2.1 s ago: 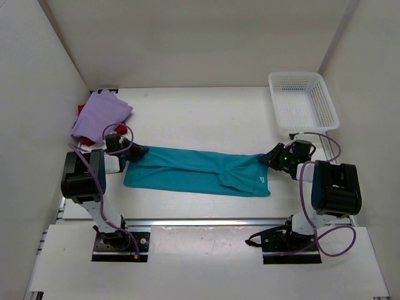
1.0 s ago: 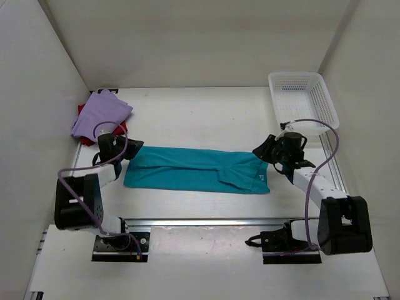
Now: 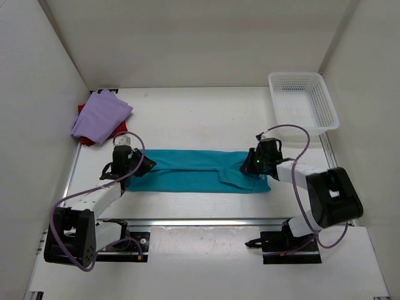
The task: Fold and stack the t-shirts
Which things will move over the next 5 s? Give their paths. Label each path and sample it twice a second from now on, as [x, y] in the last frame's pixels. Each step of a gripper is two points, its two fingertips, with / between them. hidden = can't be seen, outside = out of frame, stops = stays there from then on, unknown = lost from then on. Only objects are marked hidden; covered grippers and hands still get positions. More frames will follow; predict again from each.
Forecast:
teal t-shirt: [198, 171] [191, 151] [189, 148] [189, 146] [188, 144] [188, 142] [188, 141] [209, 148] stops
robot's left gripper: [153, 164]/[154, 163] [169, 162]/[172, 161] [173, 168]/[173, 168] [176, 170]/[176, 170] [182, 171]/[183, 171] [175, 170]/[177, 170] [172, 170]/[174, 170] [173, 177]/[176, 177] [175, 193]/[183, 193] [181, 193]/[187, 192] [182, 198]/[182, 198]
robot's right gripper: [240, 169]/[241, 169] [219, 106]/[220, 106] [208, 157]/[213, 157] [232, 143]/[233, 144] [230, 123]/[231, 123] [198, 166]/[204, 167] [192, 160]/[193, 161] [231, 162]/[235, 163] [229, 193]/[235, 194] [227, 199]/[231, 200] [227, 207]/[228, 207]

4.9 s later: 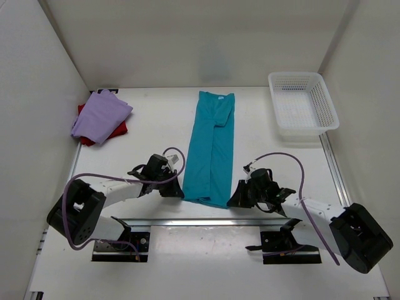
teal t-shirt: [211, 150] [212, 147] [215, 135] [216, 129] [215, 129] [213, 128] [212, 129] [212, 131] [212, 131] [211, 142] [209, 162]
robot's left gripper: [183, 196]/[183, 196] [187, 171]/[187, 171] [193, 138]/[193, 138] [192, 132]/[194, 131] [200, 152]/[201, 151] [198, 159]/[199, 159] [194, 160]/[195, 160] [181, 162]/[189, 158] [188, 161]/[189, 160] [186, 170]/[186, 170] [181, 169]/[181, 169]
robot's right gripper: [227, 204]/[228, 204] [234, 179]/[235, 180] [236, 137]/[237, 138] [237, 135]/[241, 136] [219, 136]/[220, 136] [213, 141]/[214, 141] [222, 119]/[223, 119] [231, 165]/[238, 167] [231, 161]/[233, 162] [229, 174]/[230, 175] [229, 185]/[230, 186]

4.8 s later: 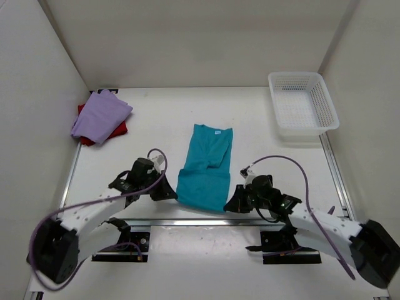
teal t-shirt: [207, 169] [212, 148] [212, 138] [212, 139] [210, 140] [208, 141] [210, 140] [218, 138] [163, 129] [89, 121] [89, 123]
robot's left gripper: [176, 195]/[176, 195] [197, 123]/[197, 123] [181, 120]/[182, 118] [208, 135]/[209, 134] [199, 155]/[200, 153] [177, 140]/[185, 132] [179, 140]/[188, 134] [202, 134]/[202, 134] [154, 81]/[154, 81] [109, 141]/[113, 125] [154, 136]/[164, 126]
robot's right gripper: [224, 207]/[225, 207] [235, 130]/[236, 131] [229, 115]/[233, 118] [221, 118]/[222, 118] [211, 119]/[212, 120] [213, 114]/[217, 115] [225, 144]/[232, 145] [234, 153]/[240, 154] [235, 165]/[241, 166] [222, 179]/[235, 181] [222, 181]/[237, 177]

